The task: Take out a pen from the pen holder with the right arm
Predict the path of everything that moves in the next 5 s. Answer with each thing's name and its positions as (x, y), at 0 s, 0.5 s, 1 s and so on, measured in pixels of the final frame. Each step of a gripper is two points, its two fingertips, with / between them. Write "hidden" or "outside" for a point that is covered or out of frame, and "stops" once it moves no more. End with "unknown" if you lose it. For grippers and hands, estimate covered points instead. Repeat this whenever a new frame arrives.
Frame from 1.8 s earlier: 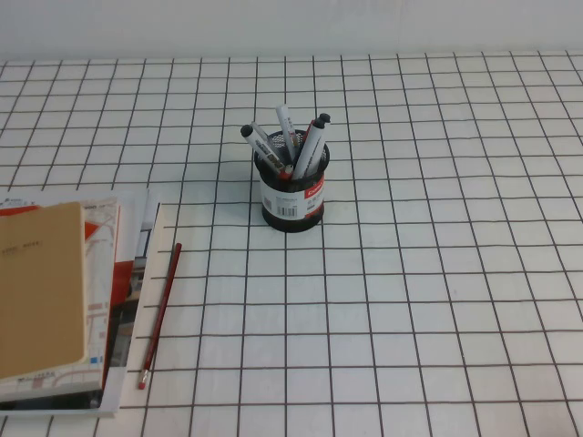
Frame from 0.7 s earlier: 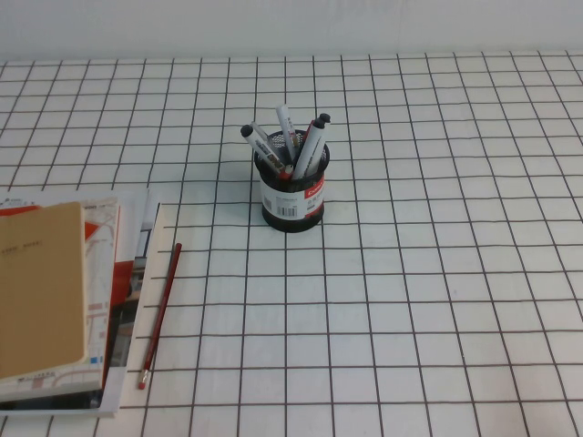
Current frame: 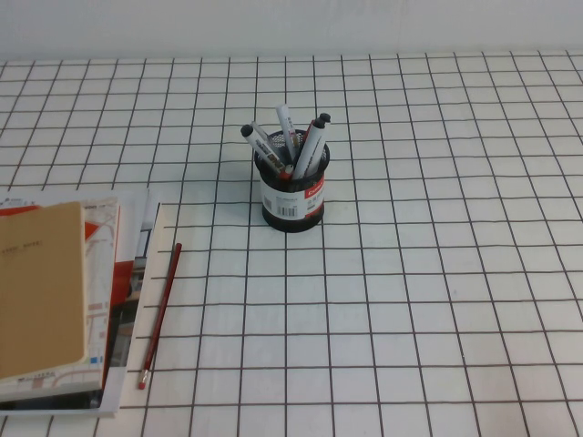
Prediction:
black robot gripper: outside outside (471, 239)/(453, 209) (387, 233)/(382, 197) (313, 217)/(322, 174) (300, 210)/(314, 161) (291, 204)/(310, 154) (282, 198)/(306, 150) (286, 191)/(310, 146) (286, 186)/(309, 144) (280, 186)/(304, 145)

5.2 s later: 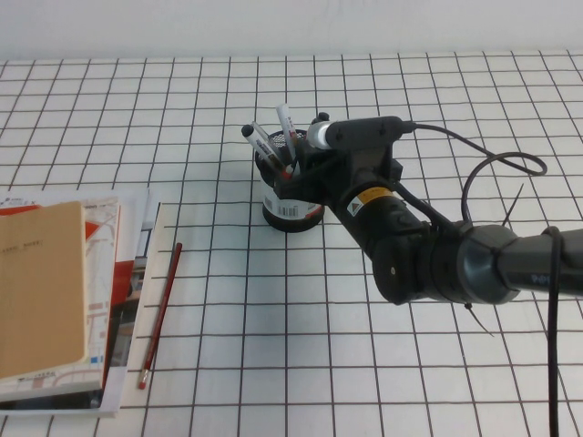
white marker with black cap: (302, 164) (303, 164) (302, 162) hidden hidden (291, 163) (254, 225) (216, 287) (201, 307) (197, 306) (189, 307)
black robot gripper: (277, 187)/(302, 146) (282, 183)/(305, 144) (279, 177)/(301, 143) (278, 173)/(301, 139) (276, 151)/(301, 111) (258, 156)/(283, 122) (223, 193)/(244, 179) (187, 229)/(206, 236) (173, 242)/(191, 256) (169, 244)/(187, 258) (166, 246)/(185, 262)

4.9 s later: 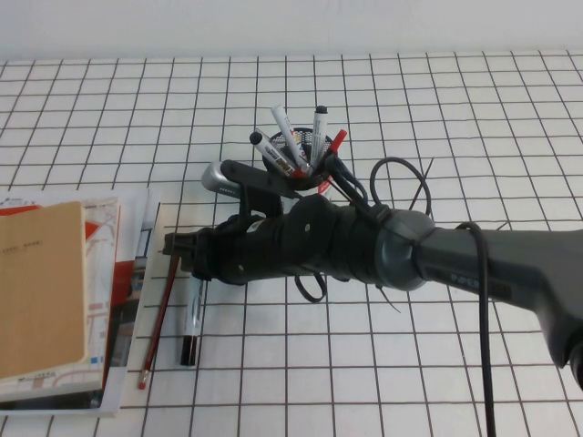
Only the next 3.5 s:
white marker with black cap: (194, 306) (174, 310) stops
black robot gripper: (167, 245)/(185, 259) (164, 247)/(186, 269) (219, 248)/(237, 237) (350, 290)/(342, 240) (521, 432)/(494, 370) (575, 421)/(551, 341) outside outside

